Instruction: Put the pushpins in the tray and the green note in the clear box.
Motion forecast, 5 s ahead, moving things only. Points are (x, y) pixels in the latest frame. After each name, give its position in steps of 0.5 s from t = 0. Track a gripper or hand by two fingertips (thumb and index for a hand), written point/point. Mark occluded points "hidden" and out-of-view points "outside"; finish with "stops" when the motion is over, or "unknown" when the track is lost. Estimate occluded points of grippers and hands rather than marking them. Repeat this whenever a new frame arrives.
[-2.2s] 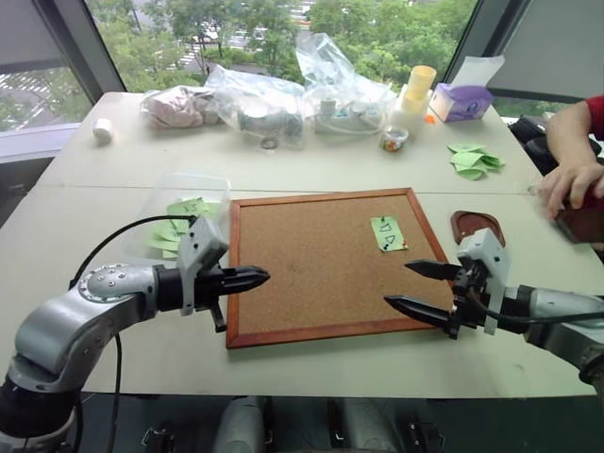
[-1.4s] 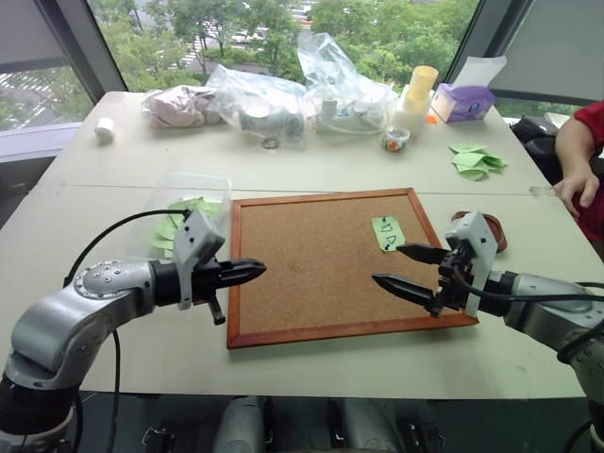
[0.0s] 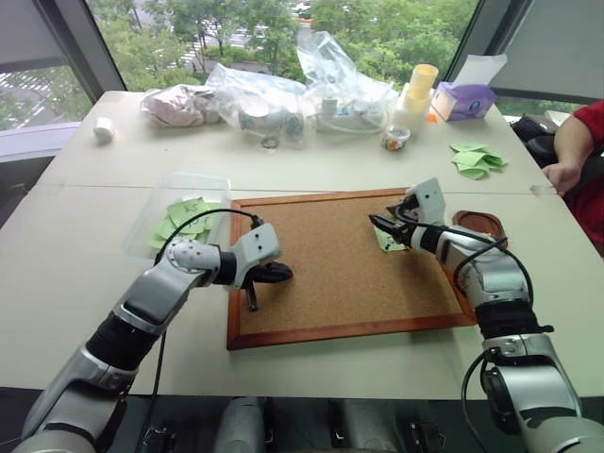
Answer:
green note: (390, 234) (390, 230) (391, 227) (392, 228) (389, 228) (384, 225) (382, 223) (383, 223) stops
dark gray pushpin: (383, 219) (390, 205) (414, 190) (452, 199) (467, 223) (464, 224) (464, 224) hidden hidden hidden (469, 225)
red pushpin: (406, 247) (406, 243) (407, 241) (408, 242) (405, 242) (400, 239) (398, 236) (399, 236) (410, 234) (436, 230) (463, 226)
dark blue pushpin: (388, 247) (387, 245) (387, 243) (388, 243) (386, 243) (381, 240) (379, 237) (380, 238) stops
left gripper: (293, 273)/(292, 276) (293, 273)/(292, 276) (294, 273)/(293, 277) (296, 274)/(295, 277) (294, 275)/(293, 278) (284, 266)/(283, 269) (277, 256)/(276, 260) (276, 255)/(275, 259) (276, 256)/(275, 259) stops
right gripper: (369, 216)/(386, 208) (384, 202)/(389, 200) (410, 189)/(414, 187) (449, 197)/(453, 195) (462, 221)/(472, 217) (445, 215)/(471, 209) (413, 219)/(444, 211) (389, 233)/(405, 226) (405, 231)/(409, 229) (432, 227)/(436, 224) (458, 223)/(462, 220)
human hand: (545, 172)/(559, 194) (543, 171)/(559, 194) (544, 171)/(561, 196) (545, 171)/(563, 197) (542, 170)/(559, 196) (542, 172)/(560, 198) (545, 175)/(566, 203) (550, 179)/(570, 207) (553, 182)/(572, 209) stops

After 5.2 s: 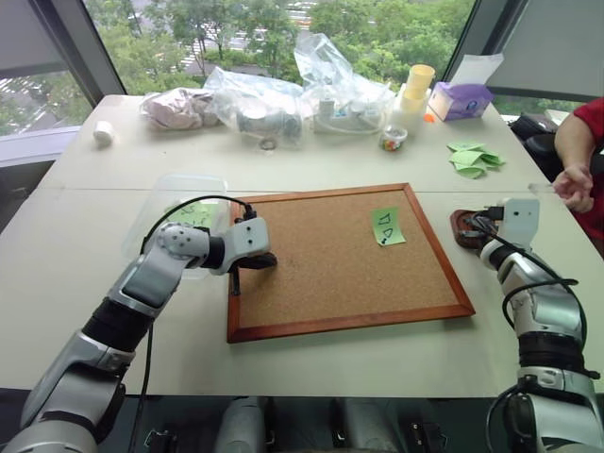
green note: (387, 226) (388, 226) (389, 226) (387, 226) (387, 226) (386, 208) (387, 187) (383, 179) (375, 189) (364, 197) (350, 211)
dark blue pushpin: (383, 242) (385, 242) (385, 242) (384, 242) (384, 241) (383, 224) (384, 204) (381, 193) (374, 190) (369, 185) (409, 200)
left gripper: (277, 260)/(276, 264) (277, 260)/(276, 264) (278, 260)/(277, 264) (278, 260)/(277, 264) (278, 260)/(277, 264) (279, 259)/(279, 265) (323, 215)/(320, 221) (364, 182)/(358, 186) (369, 187)/(366, 191) (371, 192)/(370, 195) (359, 206)/(359, 210)
right gripper: (469, 221)/(473, 218) (426, 230)/(445, 220) (376, 243)/(407, 226) (370, 244)/(389, 235) (377, 241)/(383, 238) (379, 224)/(382, 221) (380, 204)/(383, 202) (377, 193)/(380, 190) (370, 190)/(373, 187) (365, 184)/(368, 181) (406, 199)/(409, 196)
human hand: (555, 186)/(569, 205) (569, 191)/(573, 209) (586, 197)/(576, 213) (555, 181)/(566, 204) (547, 176)/(561, 199) stops

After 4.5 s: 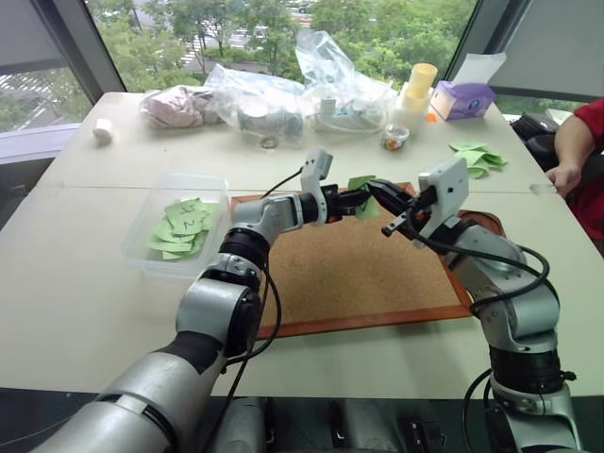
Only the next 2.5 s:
green note: (364, 197) (350, 211) (336, 225) (318, 214) (283, 171) (197, 189)
dark blue pushpin: (369, 185) (409, 200) (448, 214) (461, 223) stops
left gripper: (371, 192)/(370, 195) (359, 206)/(359, 210) (348, 221)/(347, 224) (329, 210)/(328, 213) (292, 165)/(291, 168) (198, 185)/(202, 187)
right gripper: (365, 184)/(368, 181) (406, 199)/(409, 196) (446, 213)/(449, 210) (451, 207)/(470, 200) (431, 178)/(471, 166) (354, 239)/(378, 208)

